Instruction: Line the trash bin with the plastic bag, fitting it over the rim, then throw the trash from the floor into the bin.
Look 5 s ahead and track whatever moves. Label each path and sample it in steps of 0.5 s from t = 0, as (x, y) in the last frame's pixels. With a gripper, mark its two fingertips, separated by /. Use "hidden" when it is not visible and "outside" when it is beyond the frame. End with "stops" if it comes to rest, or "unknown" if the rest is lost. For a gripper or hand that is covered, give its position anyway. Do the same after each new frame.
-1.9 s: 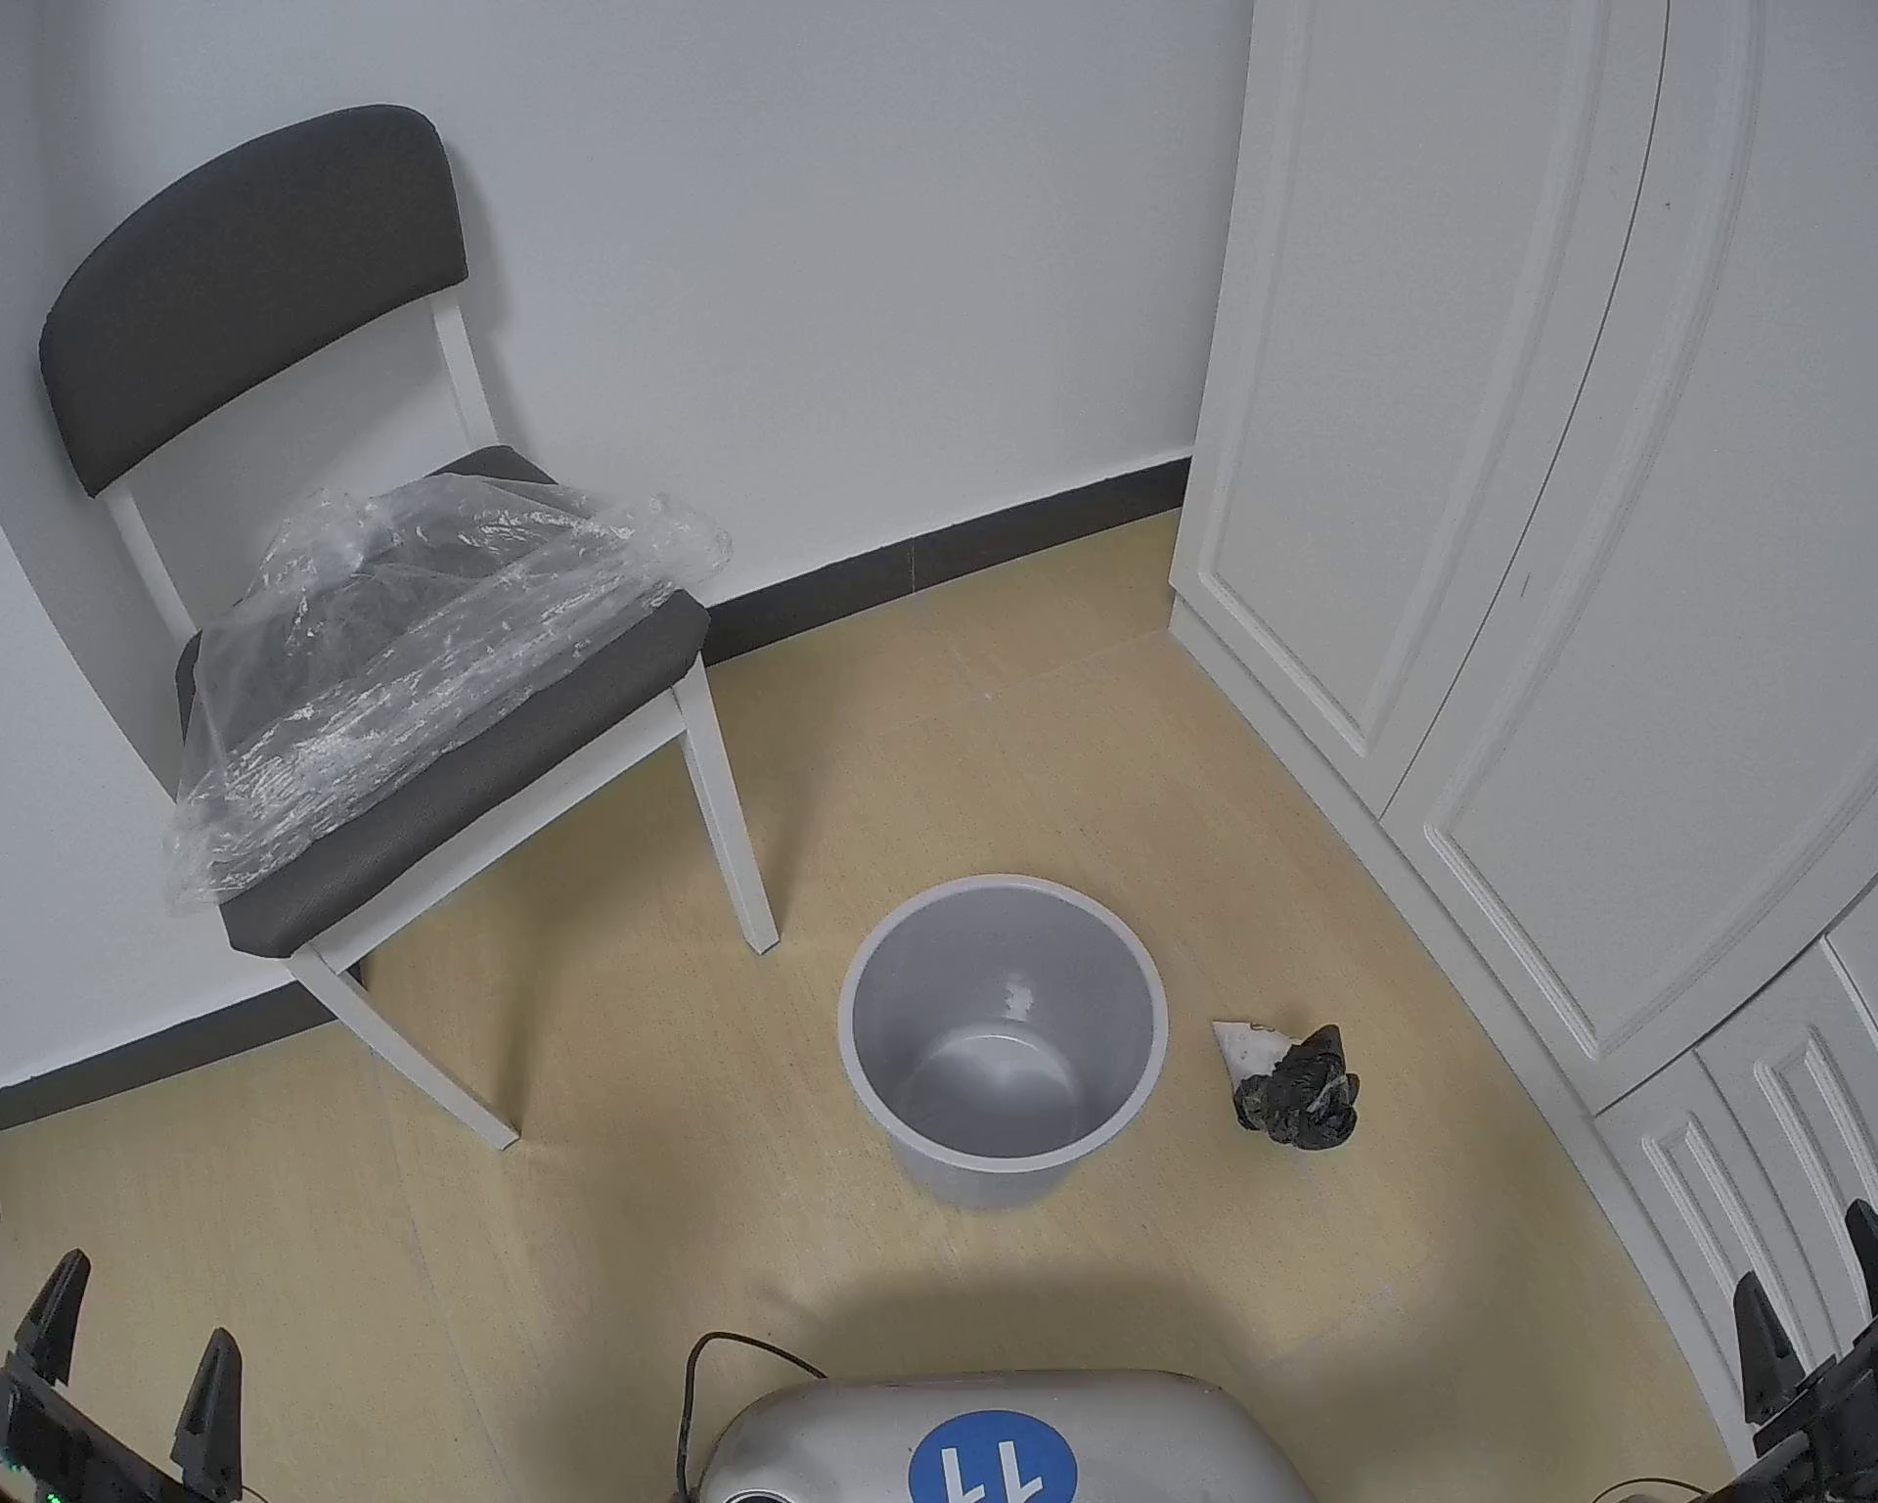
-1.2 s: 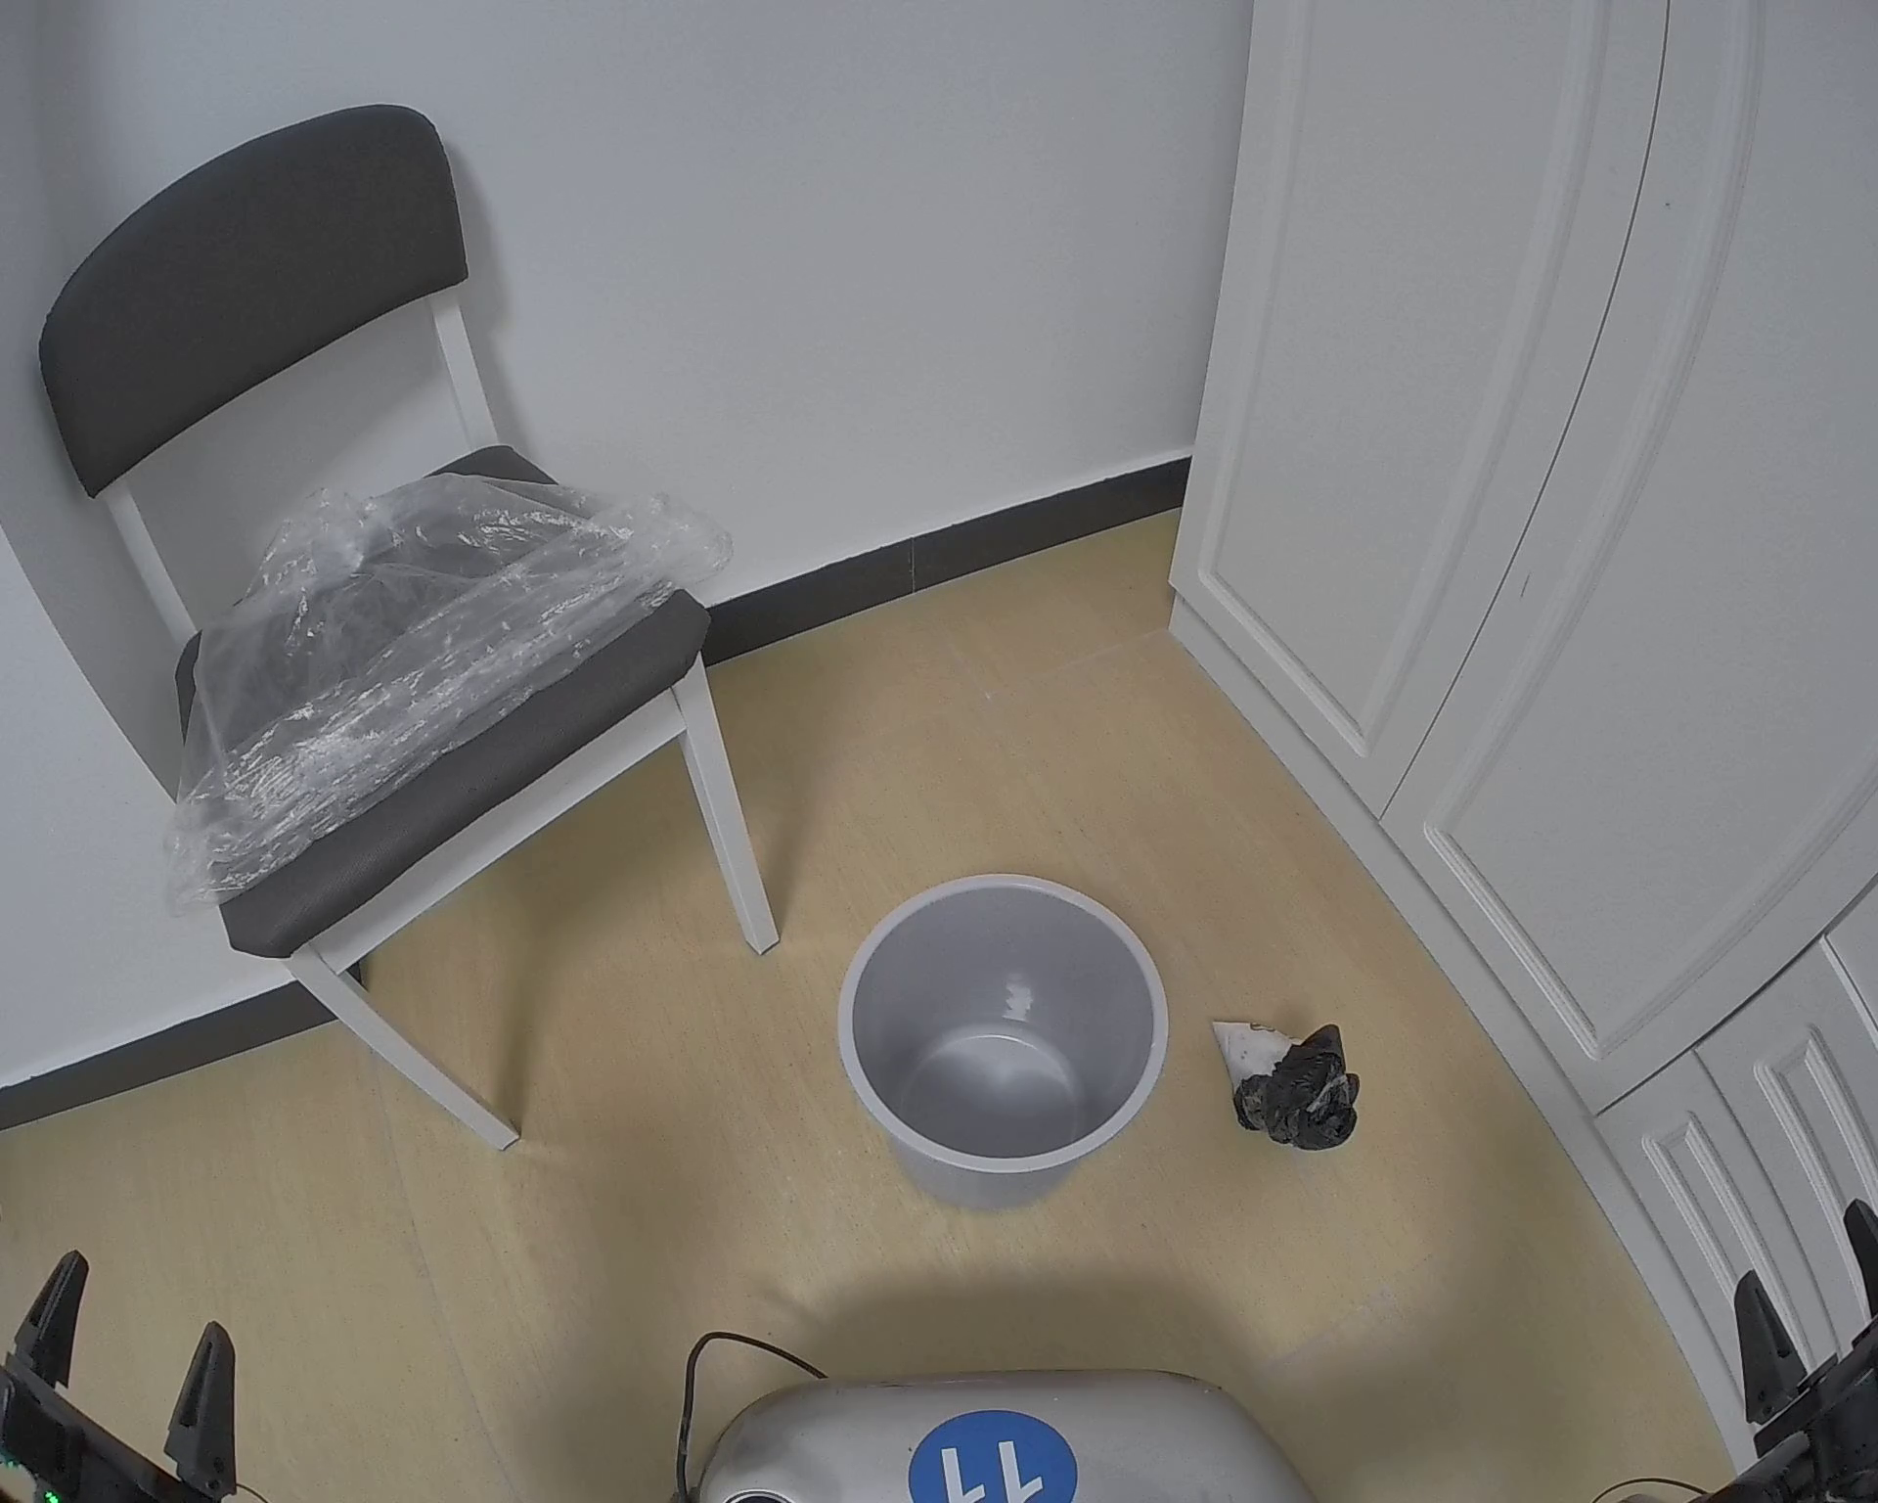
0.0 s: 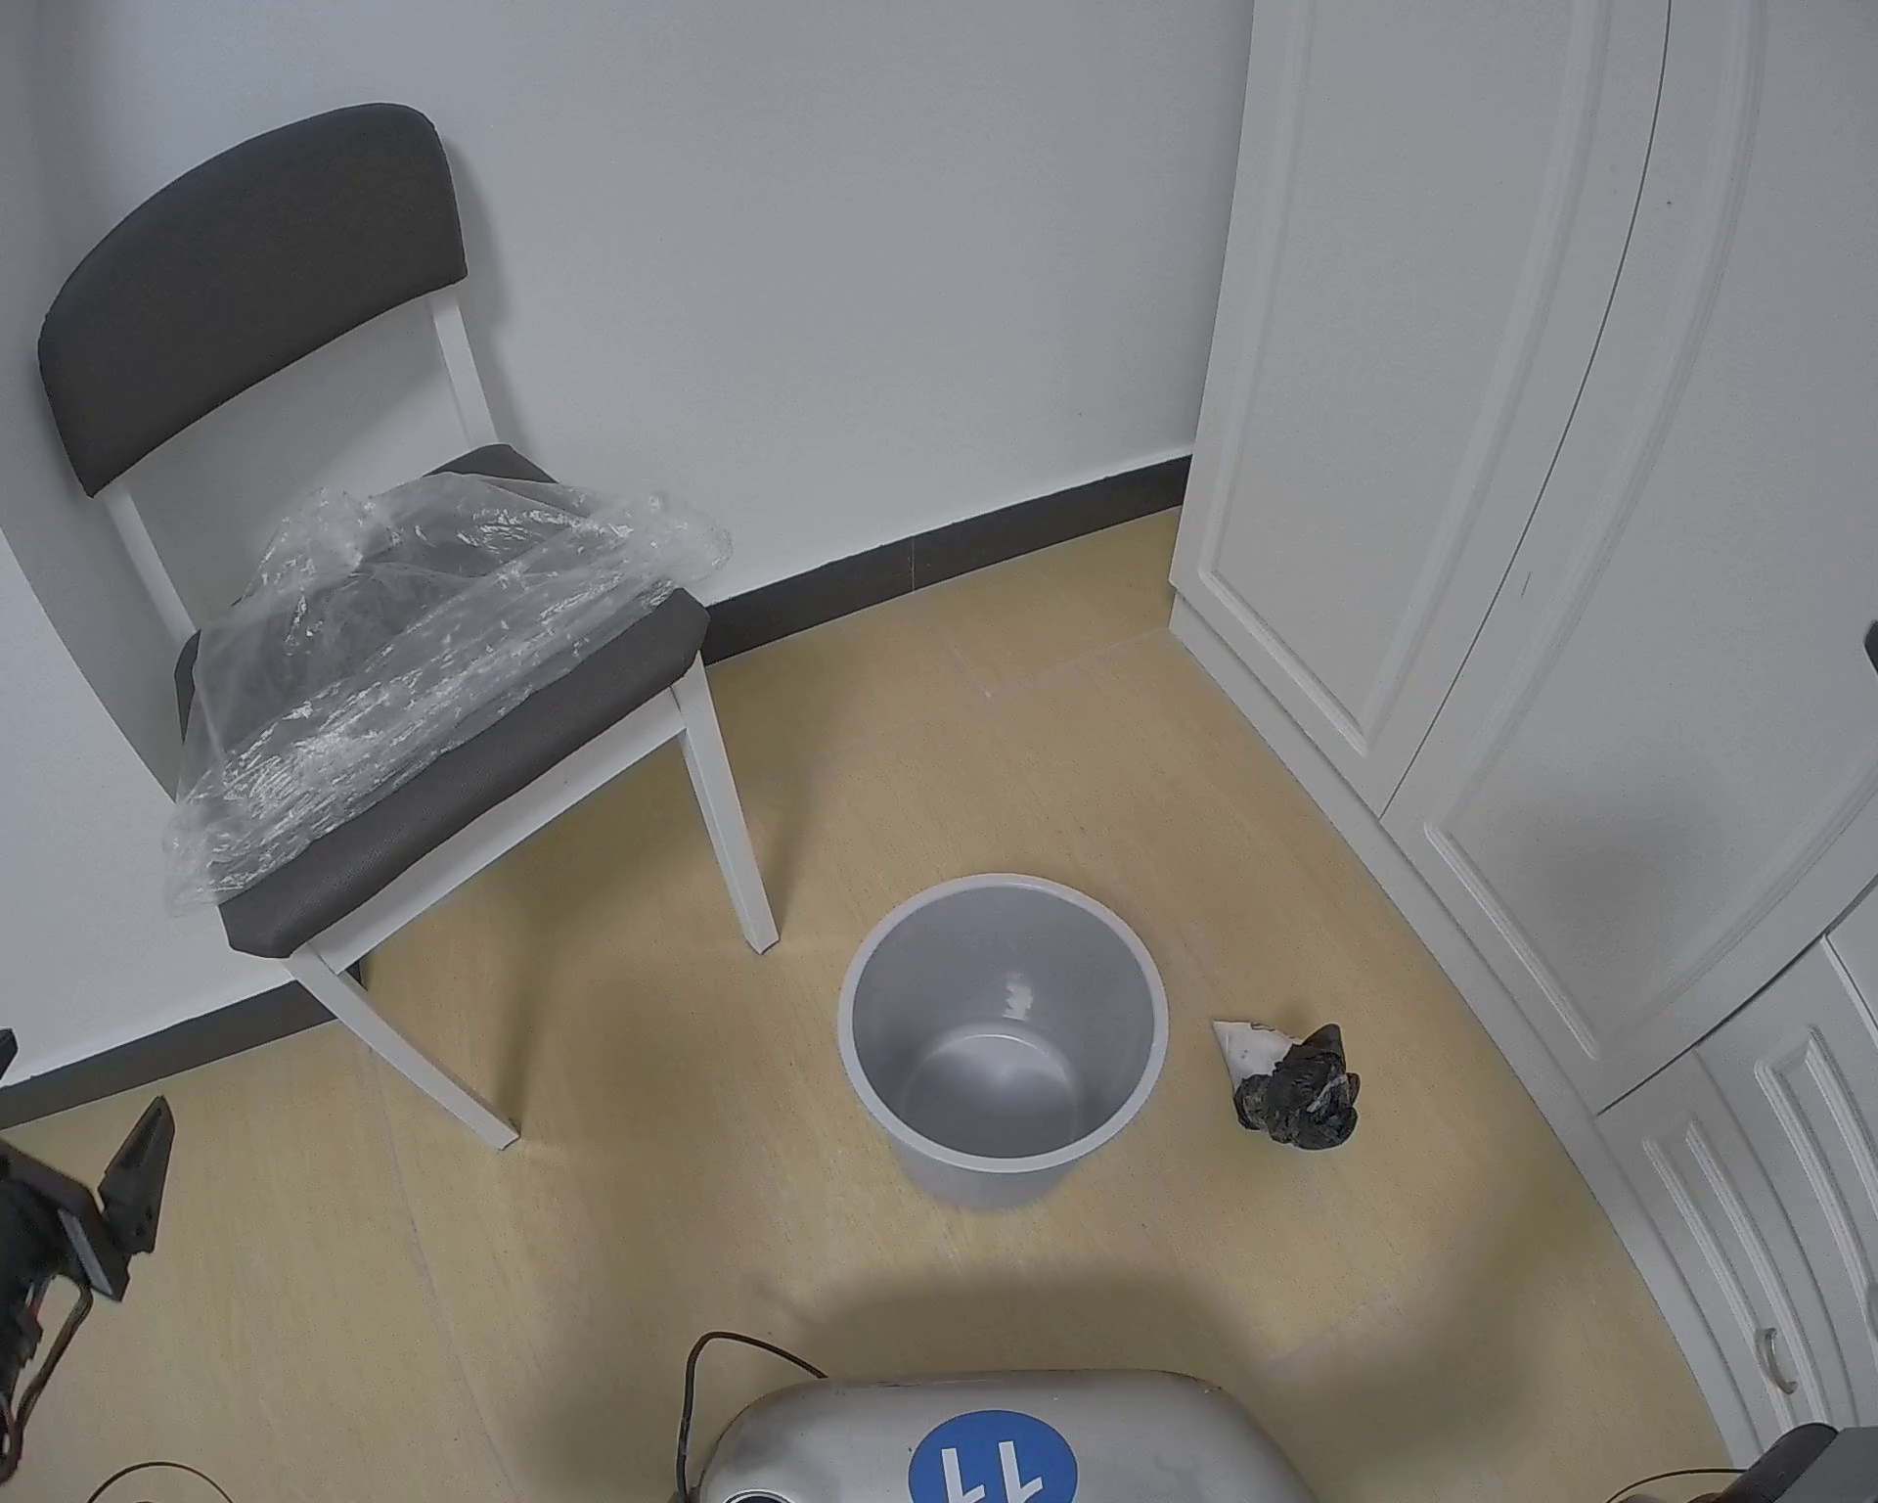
clear plastic bag: (428, 655) (428, 655) (428, 655) (428, 653) (428, 649) (428, 651) (428, 649) (434, 634) (437, 637) (446, 628) (458, 599)
robot's left gripper: (13, 1042)/(159, 1105) (47, 952)/(185, 1035) (87, 878)/(214, 946) (82, 836)/(199, 891) (40, 736)/(157, 760) (77, 880)/(195, 925) (87, 845)/(202, 885) (71, 734)/(188, 746) (143, 798)/(263, 822) (170, 794)/(290, 821) (147, 718)/(265, 741)
robot's right gripper: (1871, 631)/outside (1758, 534)/(1845, 613) (1793, 501)/(1874, 588) (1789, 502)/(1871, 588) (1780, 509)/(1863, 593) (1772, 526)/(1856, 606) (1768, 531)/(1851, 609) (1764, 521)/(1846, 603) stops

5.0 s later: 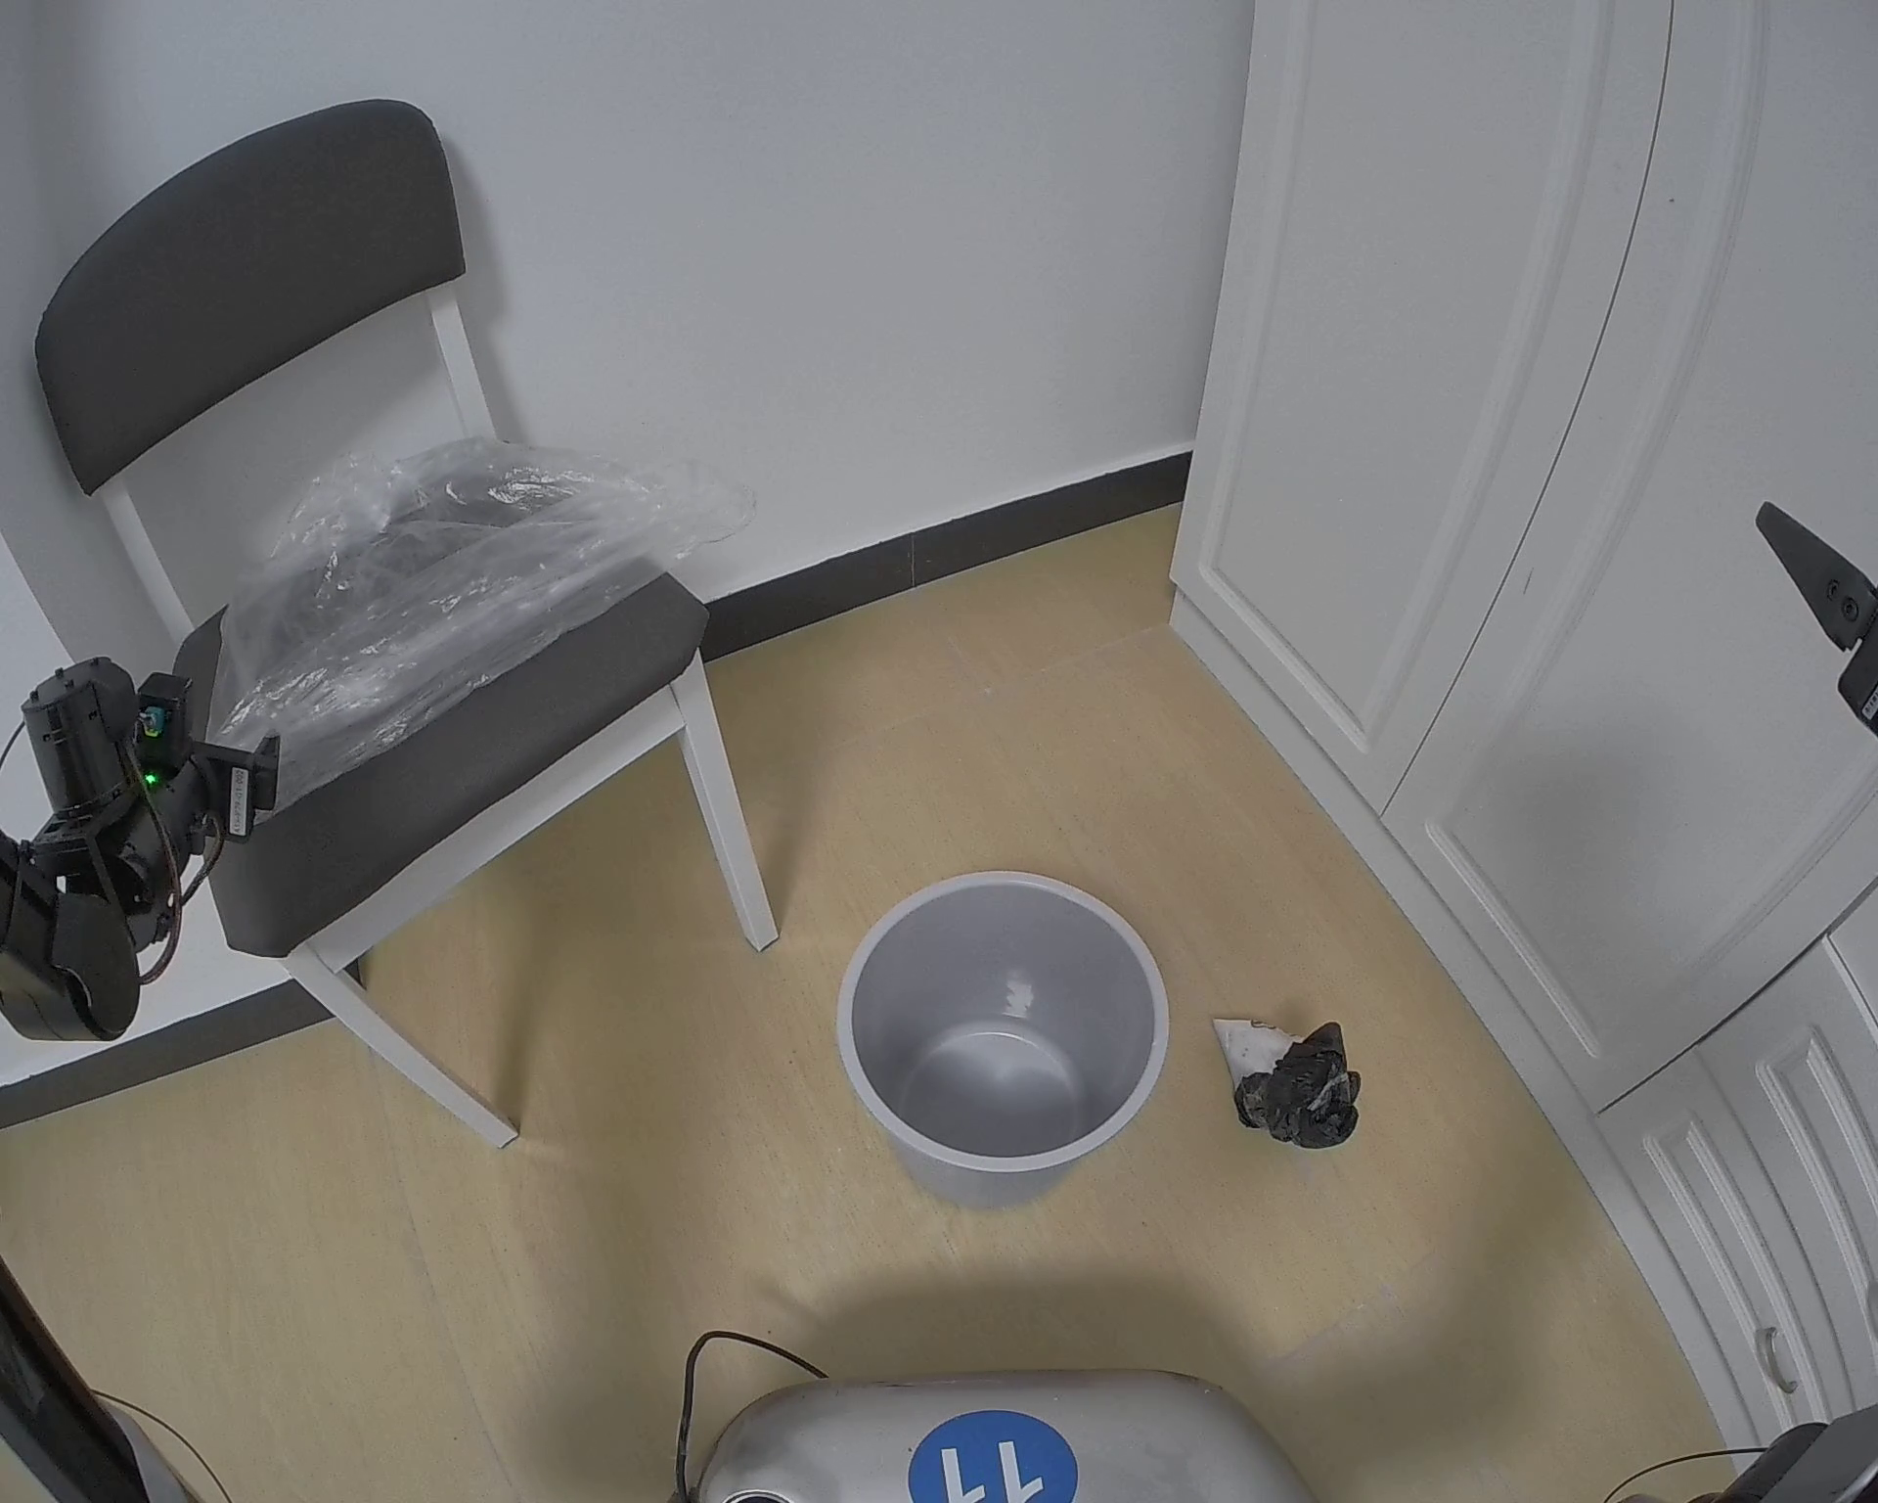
clear plastic bag: (458, 599) (452, 607) (446, 615) (433, 629) stops
robot's left gripper: (147, 718)/(265, 741) (179, 731)/(245, 744) (244, 753)/(250, 754) (171, 758)/(178, 759) (114, 792)/(229, 806) (143, 788)/(263, 842) (219, 730)/(343, 794) (245, 709)/(363, 768) (235, 647)/(351, 701) (225, 659)/(339, 713) (226, 673)/(339, 722)
robot's right gripper: (1767, 514)/(1849, 598) (1767, 514)/(1849, 598) (1753, 523)/(1835, 606) (1731, 535)/(1815, 616) (1716, 554)/(1802, 632) (1716, 558)/(1801, 633) (1714, 563)/(1799, 636) (1713, 563)/(1798, 637) (1715, 561)/(1800, 635) (1714, 565)/(1799, 638) (1707, 575)/(1794, 647)

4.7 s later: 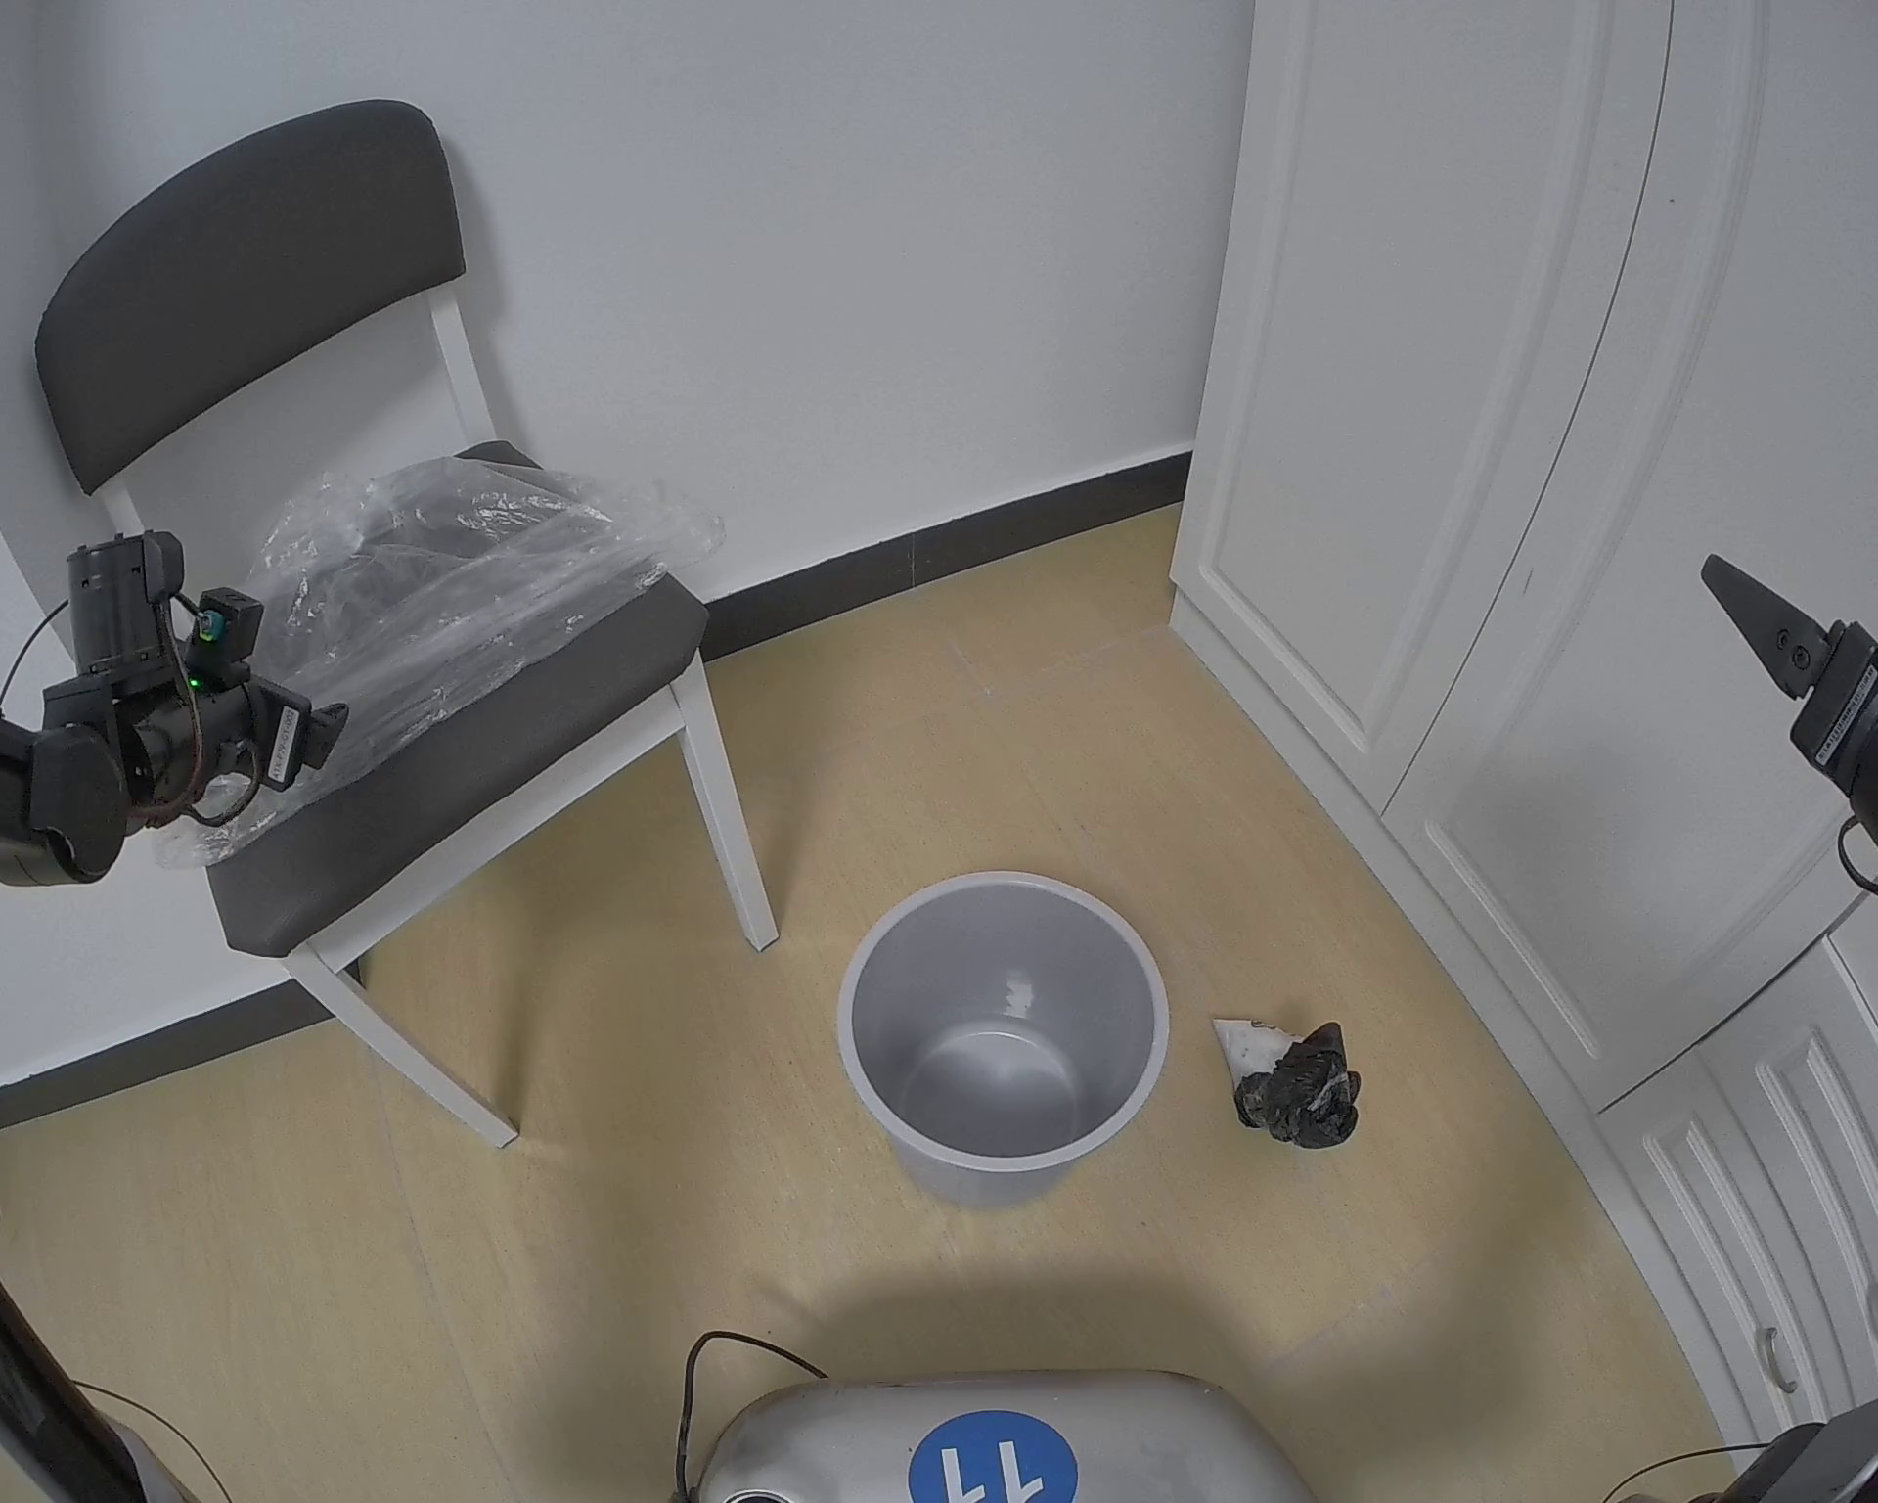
clear plastic bag: (428, 631) (431, 630) (433, 629) (439, 630) (462, 640) (485, 649) (553, 658) (689, 655) (819, 644) (914, 642) (941, 639)
robot's left gripper: (220, 662)/(334, 712) (229, 697)/(343, 749) (229, 702)/(344, 753) (250, 707)/(354, 754) (308, 717)/(314, 719) (343, 636)/(350, 637) (490, 510)/(499, 509) (693, 370)/(704, 367) (738, 340)/(750, 334) (782, 354)/(794, 348) (790, 274)/(805, 264)
robot's right gripper: (1711, 567)/(1797, 640) (1704, 579)/(1791, 649) (1699, 585)/(1786, 654) (1699, 584)/(1786, 654) (1652, 600)/(1742, 664) (1534, 677)/(1643, 723) (1339, 868)/(1476, 876) (1247, 1006)/(1391, 997) (1225, 1031)/(1371, 1024) (1140, 997)/(1274, 1025) (1112, 995)/(1235, 1025)

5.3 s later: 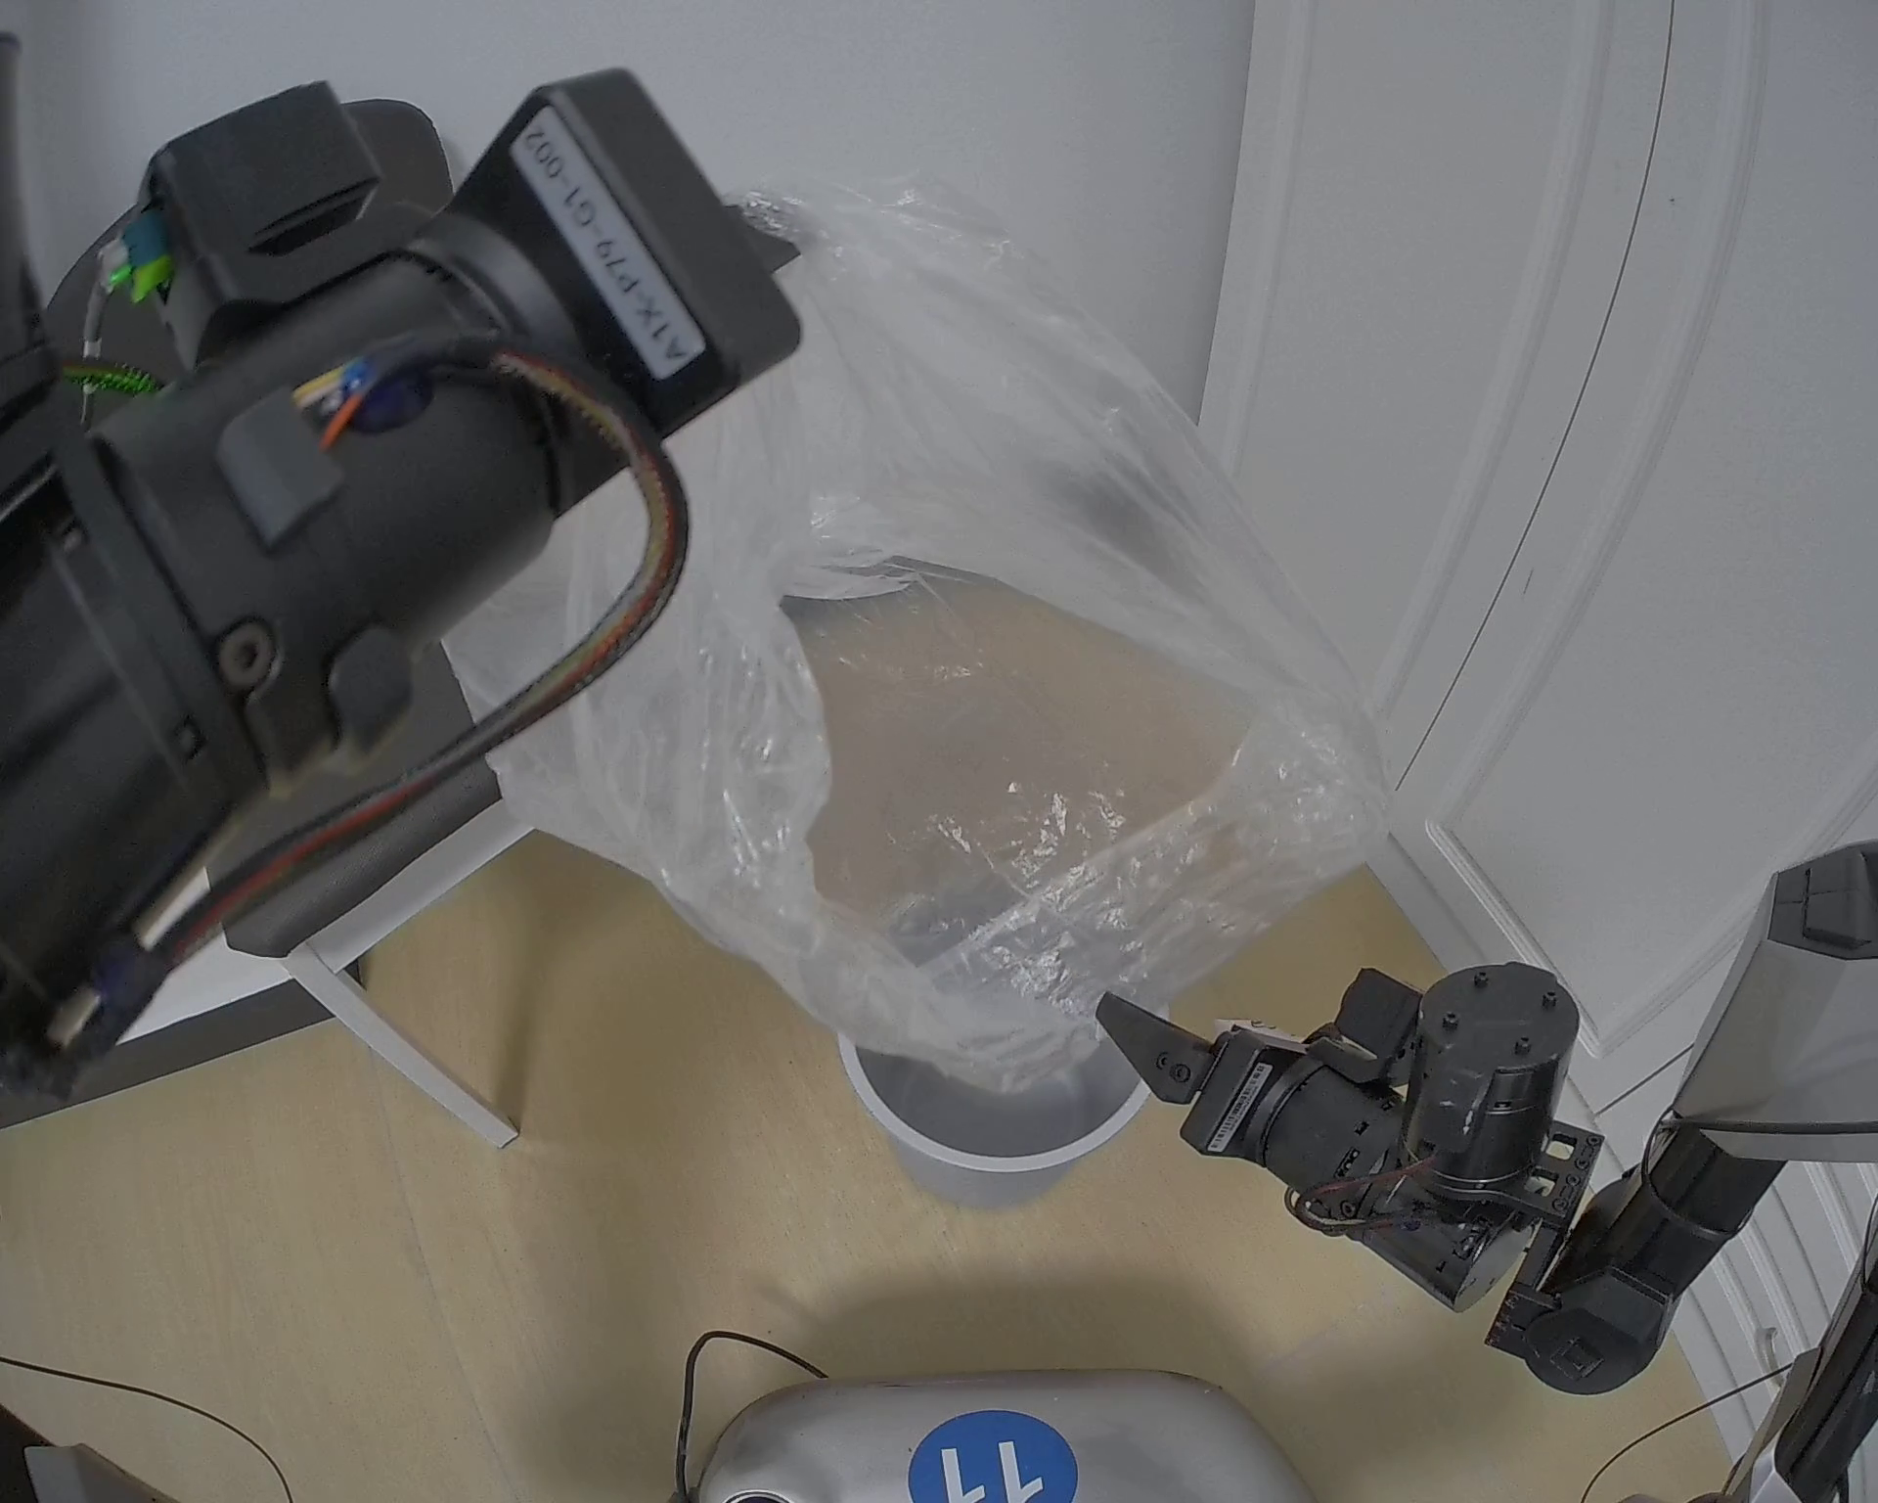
clear plastic bag: (927, 643) (916, 670) (930, 699) (942, 721) (917, 719) (905, 699) (907, 676) (909, 652) (930, 647) (963, 655) (997, 662)
robot's left gripper: (783, 237)/(799, 226) (773, 225)/(789, 212) (857, 207)/(875, 194) (866, 225)/(883, 213) (809, 179)/(825, 166) (861, 201)/(878, 187) (871, 197)/(888, 184) (817, 129)/(833, 115) (828, 105)/(843, 90) (951, 109)/(969, 93) (951, 73)/(969, 58)
robot's right gripper: (1108, 1004)/(1232, 1034) (1120, 1042)/(1252, 1045) (1088, 1140)/(1221, 1119) (1091, 1150)/(1223, 1123) (1087, 1187)/(1217, 1148) (1056, 1168)/(1185, 1147) (1041, 1102)/(1170, 1108) (1070, 1304)/(1195, 1247) (1064, 1178)/(1178, 1177) (1003, 1119)/(1114, 1136) (988, 1101)/(1103, 1124)

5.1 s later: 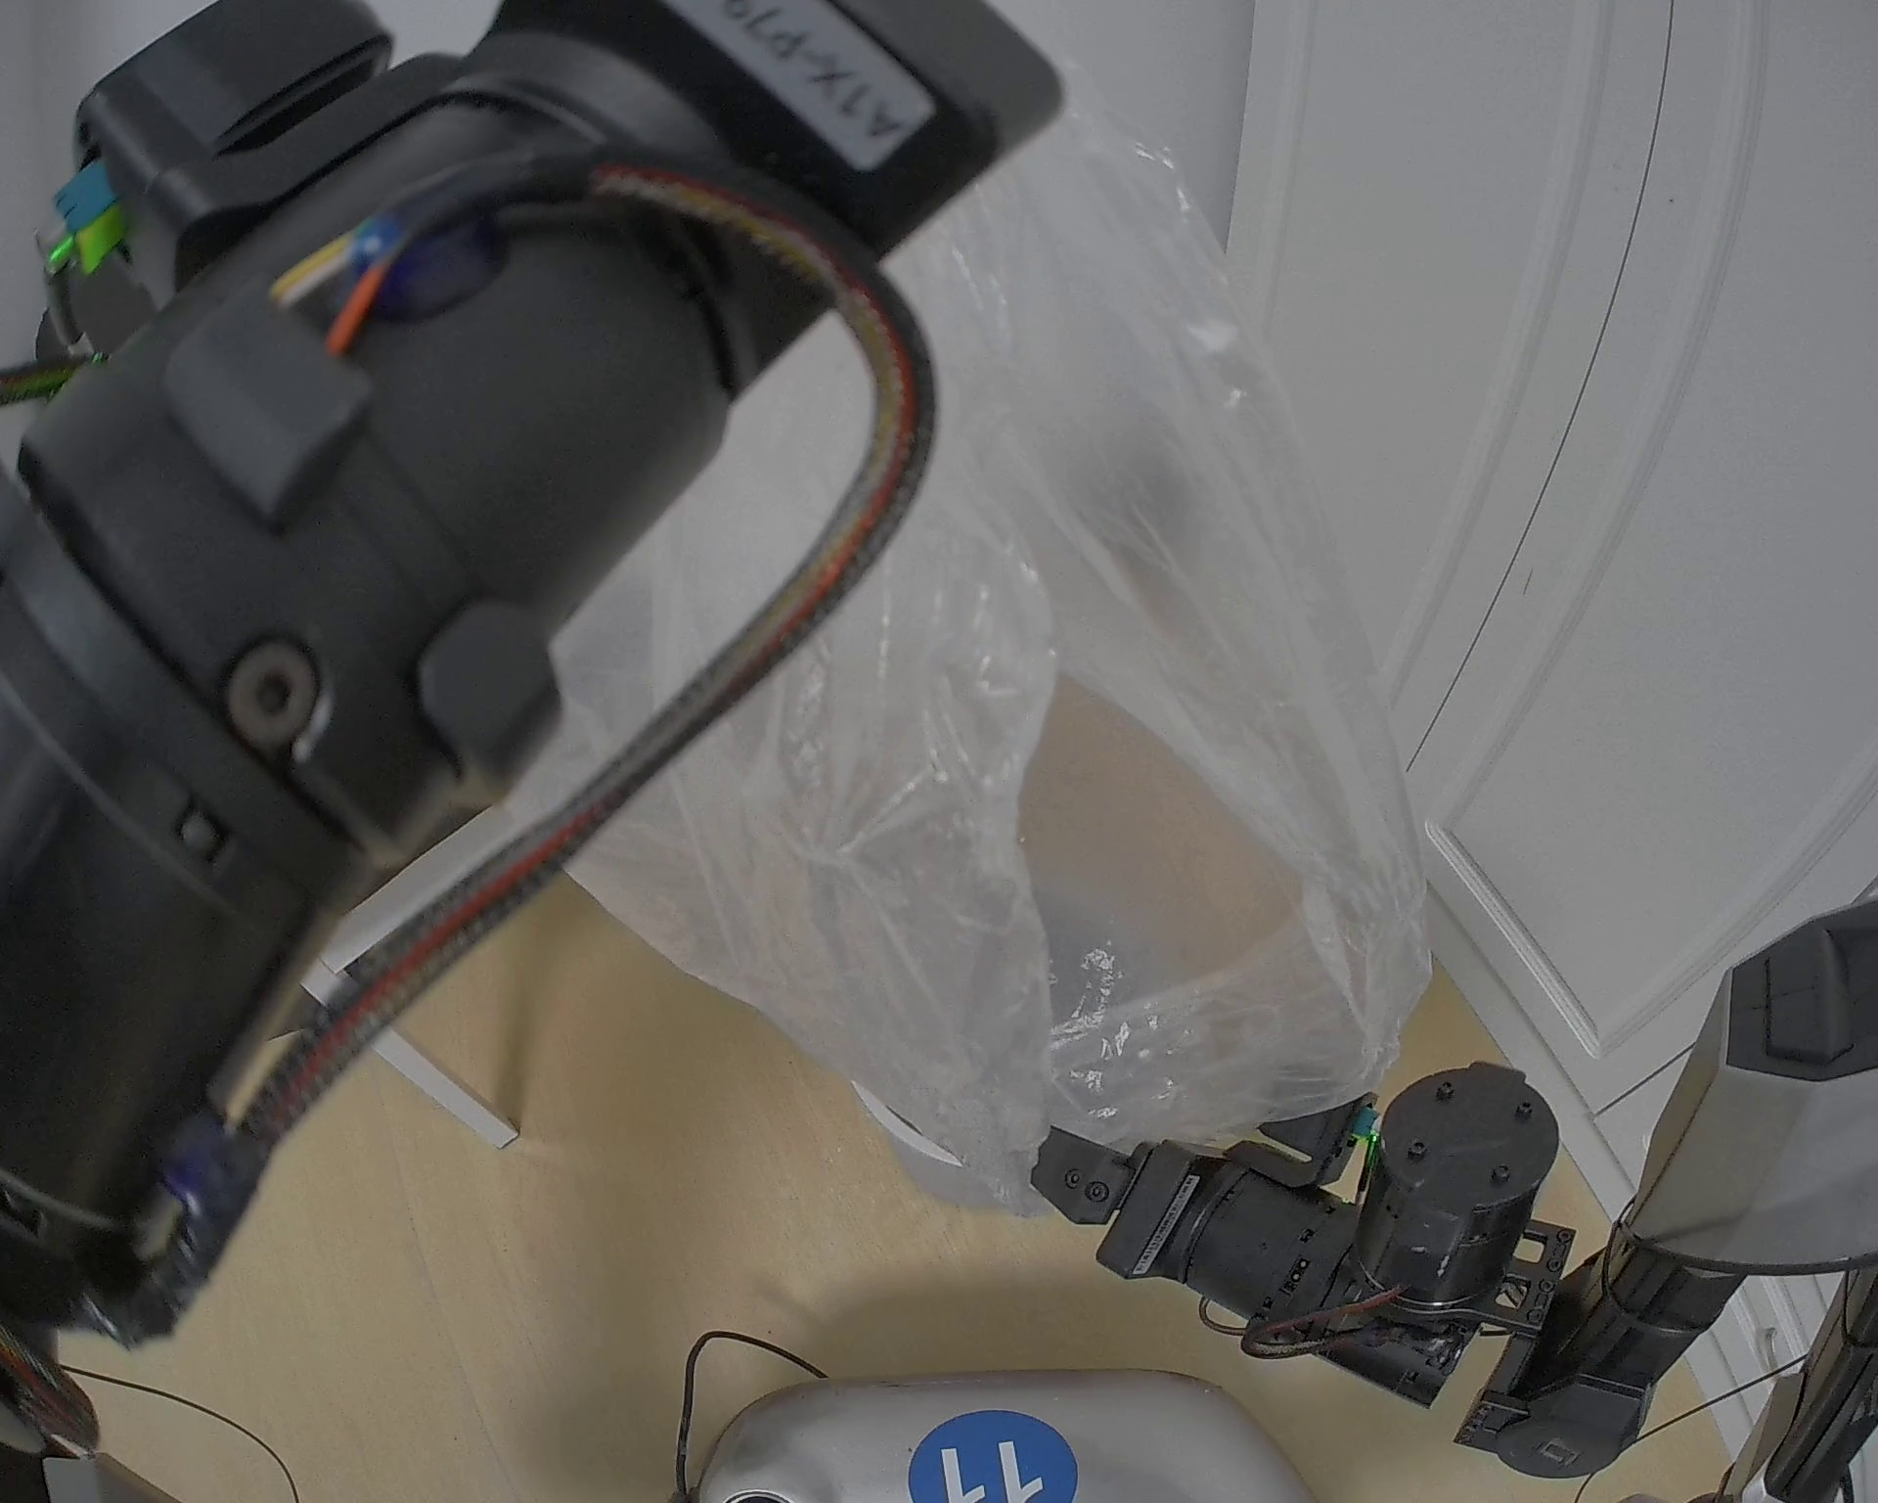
clear plastic bag: (1004, 663) (977, 649) (980, 628) (970, 618) (965, 610) (978, 606) (992, 602) (1027, 690) (1121, 810) (1130, 966) (1115, 980)
robot's left gripper: (931, 54)/(948, 38) (892, 28)/(908, 12) (888, 33)/(904, 16) (881, 24)/(898, 7) (875, 10)/outside (883, 9)/outside (909, 31)/(926, 14) (921, 146)/(939, 132) (890, 447)/(908, 444) (808, 697)/(823, 699) (747, 726)/(760, 729)
robot's right gripper: (984, 1113)/(1101, 1134) (979, 1132)/(1097, 1152) (990, 1080)/(1107, 1105) (988, 1080)/(1105, 1107) (984, 1061)/(1101, 1091) (993, 1028)/(1109, 1065) (1053, 1038)/(1063, 1041) (1087, 990)/(1094, 991) (1211, 1033)/(1219, 1029) (1271, 1113)/(1278, 1107) (1288, 1152)/(1295, 1147)

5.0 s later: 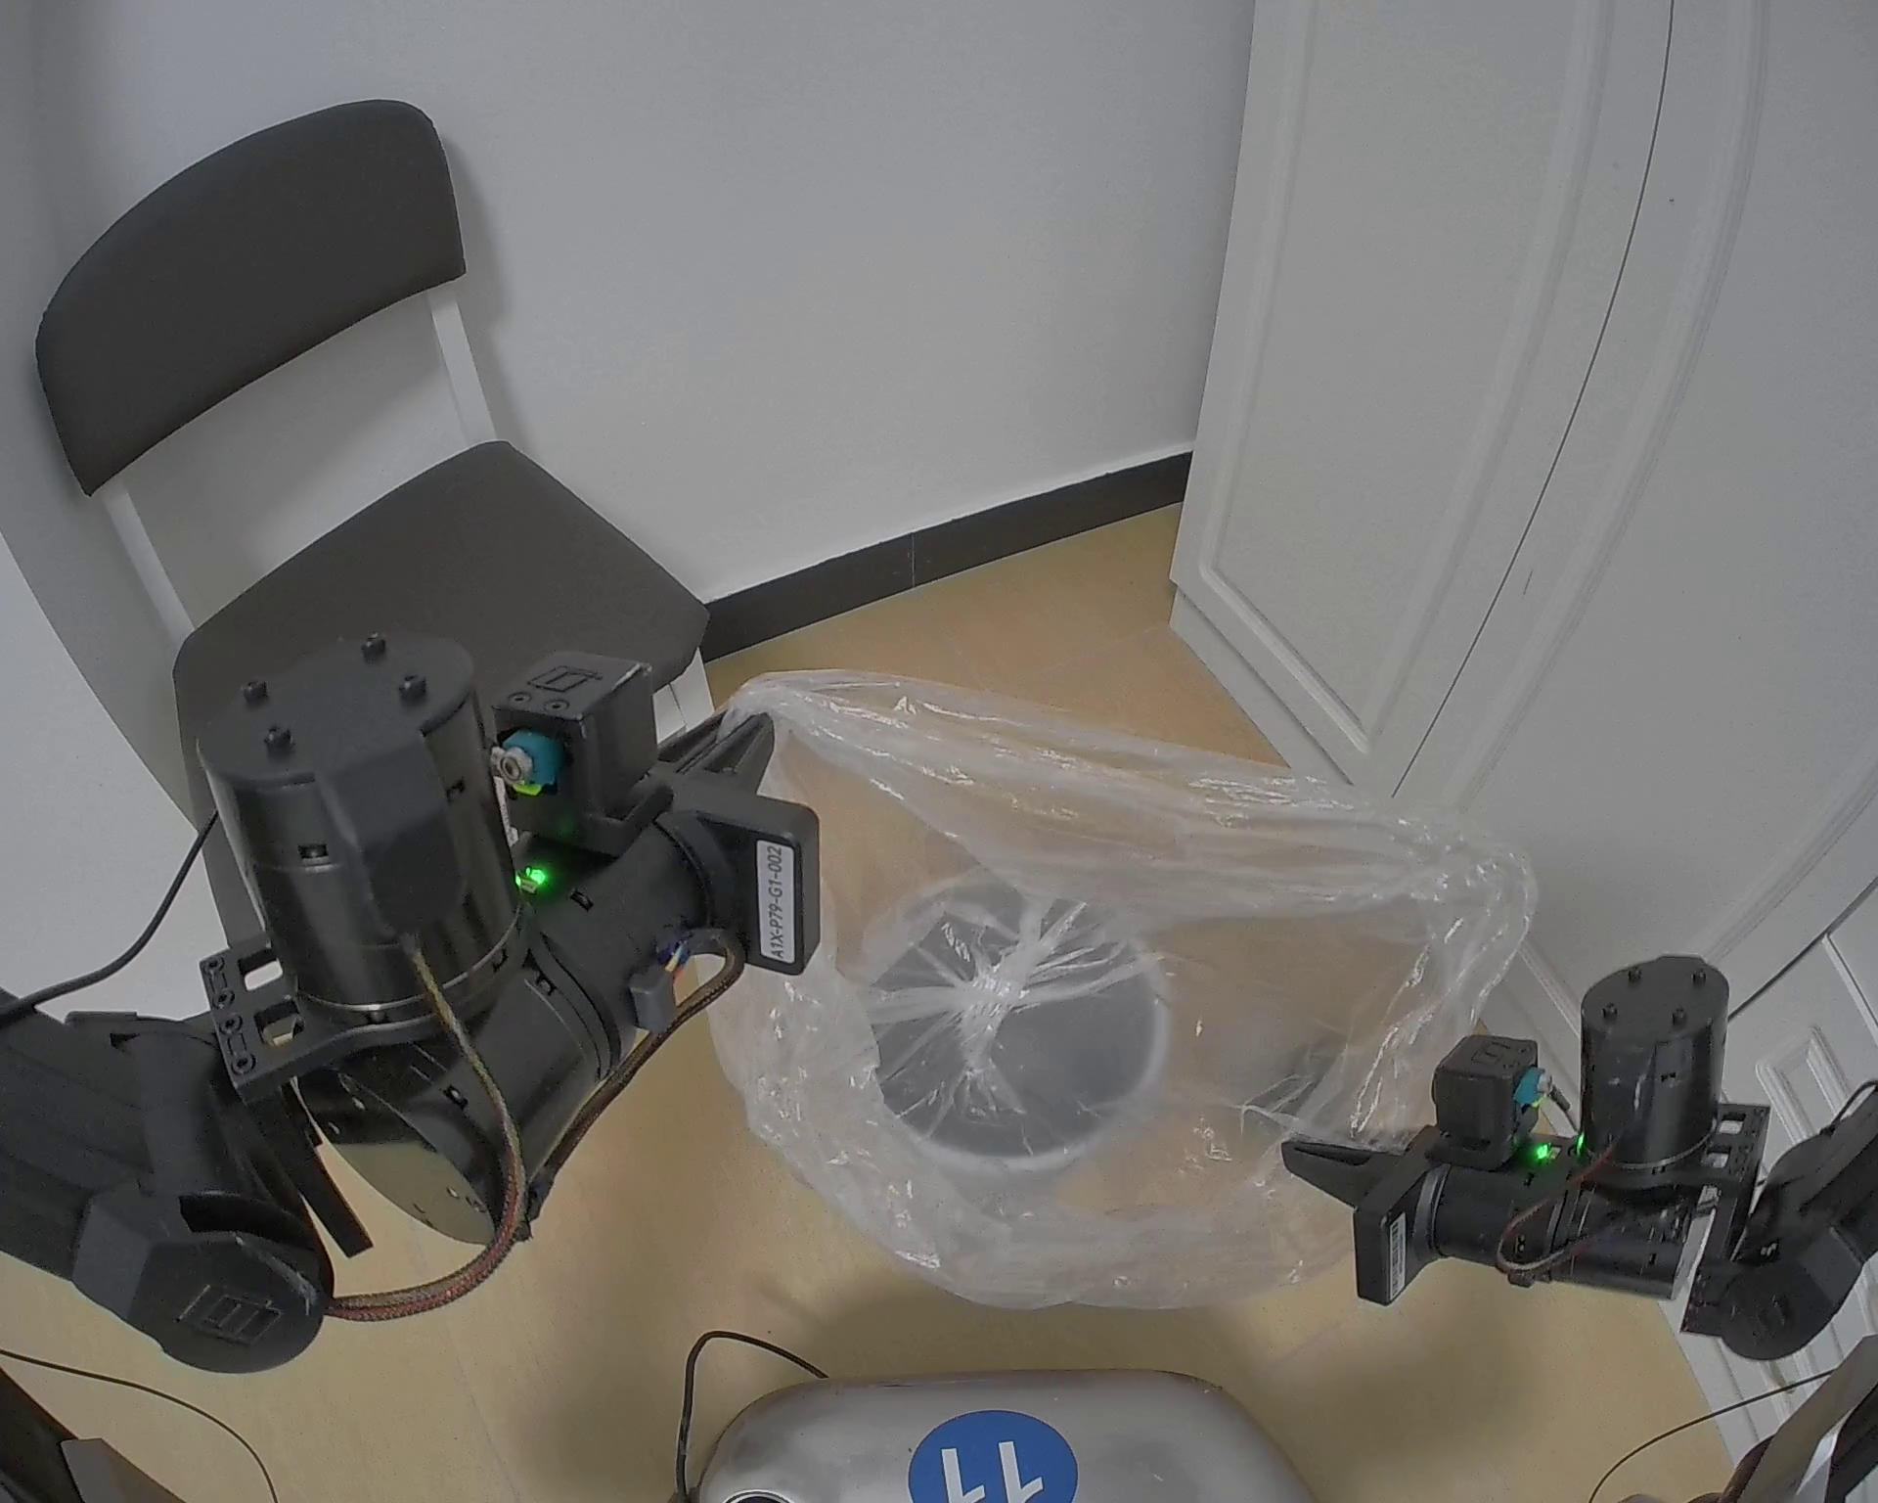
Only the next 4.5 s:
clear plastic bag: (1115, 980) (1118, 938) (1116, 875) (1107, 883) (1094, 908) (1088, 920) (1083, 928) (1088, 949) (1092, 971) (1073, 998)
robot's left gripper: (747, 726)/(760, 729) (714, 801)/(726, 804) (662, 840)/(674, 844) (634, 840)/(645, 844) (610, 835)/(621, 840) (602, 833)/(612, 837) (591, 832)/(602, 836) (633, 838)/(643, 842) (796, 820)/(807, 824) (914, 835)/(925, 839)
robot's right gripper: (1288, 1152)/(1295, 1147) (1388, 994)/(1393, 989) (1445, 842)/(1451, 838) (1469, 808)/(1476, 806) (1499, 823)/(1505, 820) (1510, 853)/(1516, 849) (1525, 870)/(1532, 866) (1479, 867)/(1486, 863) (1350, 857)/(1357, 852) (1208, 901)/(1215, 896)

